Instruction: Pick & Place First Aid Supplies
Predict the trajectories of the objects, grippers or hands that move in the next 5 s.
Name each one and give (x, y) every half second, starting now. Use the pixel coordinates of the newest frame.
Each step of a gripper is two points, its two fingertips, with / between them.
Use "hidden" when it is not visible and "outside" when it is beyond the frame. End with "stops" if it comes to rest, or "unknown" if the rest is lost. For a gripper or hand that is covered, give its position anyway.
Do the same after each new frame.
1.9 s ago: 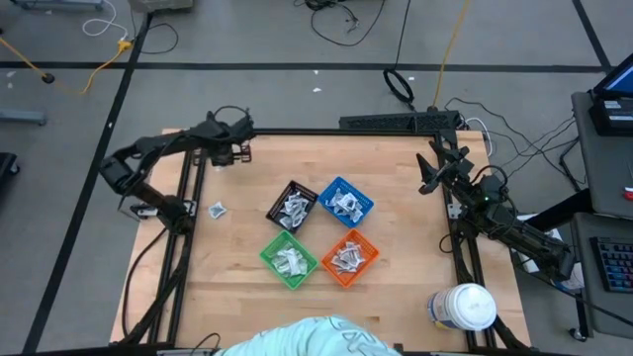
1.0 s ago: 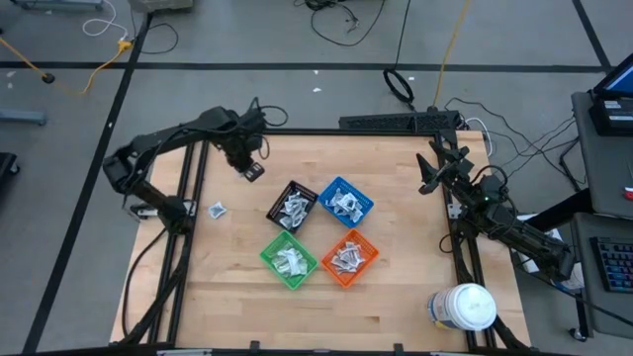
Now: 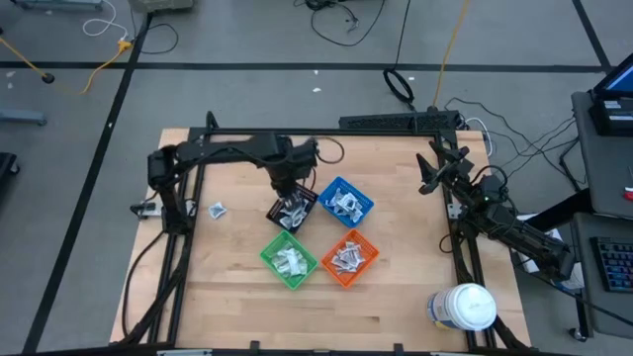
small white packet: (217, 210) (217, 210) (217, 210) (217, 210) (217, 210) (217, 210) (217, 210) (217, 210) (218, 212) (224, 218) (236, 218)
robot's left gripper: (287, 194)/(287, 194) (291, 208)/(292, 209) (287, 198)/(294, 212) (264, 189)/(270, 206) (242, 191)/(247, 208) (219, 198)/(222, 215) (221, 195)/(226, 211) (210, 202)/(227, 211) (214, 206)/(226, 211) (228, 214)/(229, 214) (245, 216)/(245, 216)

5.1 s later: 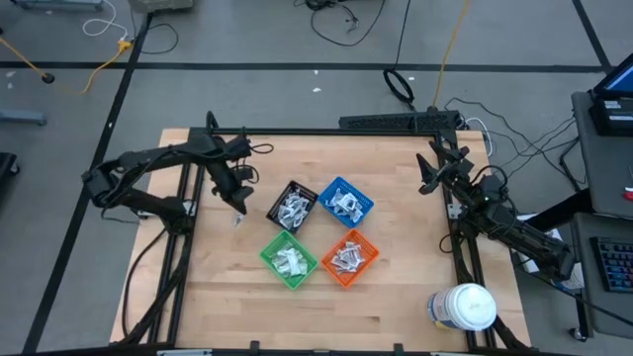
small white packet: (238, 218) (278, 200) (292, 202) stops
robot's left gripper: (245, 215)/(245, 215) (275, 193)/(275, 193) (294, 191)/(294, 191) (295, 196)/(301, 203) (287, 152)/(298, 170) (248, 148)/(260, 169) (243, 160)/(253, 180) (237, 160)/(247, 180) stops

